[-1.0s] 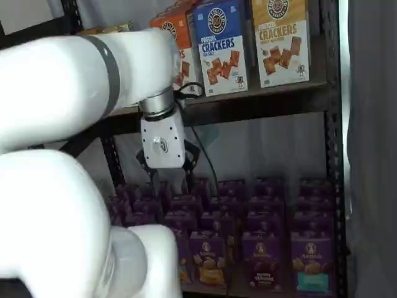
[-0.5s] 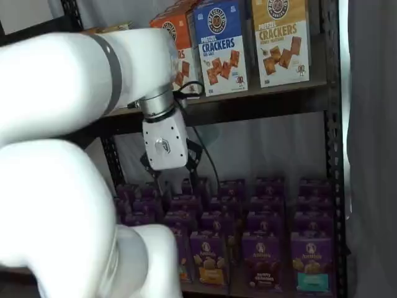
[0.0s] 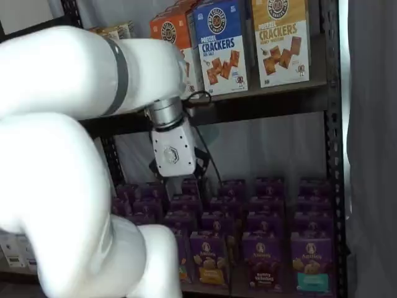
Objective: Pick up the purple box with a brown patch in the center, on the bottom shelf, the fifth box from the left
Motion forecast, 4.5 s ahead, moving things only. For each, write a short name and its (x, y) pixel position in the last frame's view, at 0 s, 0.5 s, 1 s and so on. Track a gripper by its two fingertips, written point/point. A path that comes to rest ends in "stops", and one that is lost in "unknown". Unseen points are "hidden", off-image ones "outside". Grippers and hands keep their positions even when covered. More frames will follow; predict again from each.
gripper: (172, 195)/(201, 192) (179, 203)/(208, 202) (189, 209)/(217, 208) (198, 219)/(225, 219) (205, 226)/(232, 227) (212, 232)/(237, 234) (218, 236)/(243, 237) (222, 235)/(247, 236) (226, 233)/(250, 234) (231, 233)/(255, 235)

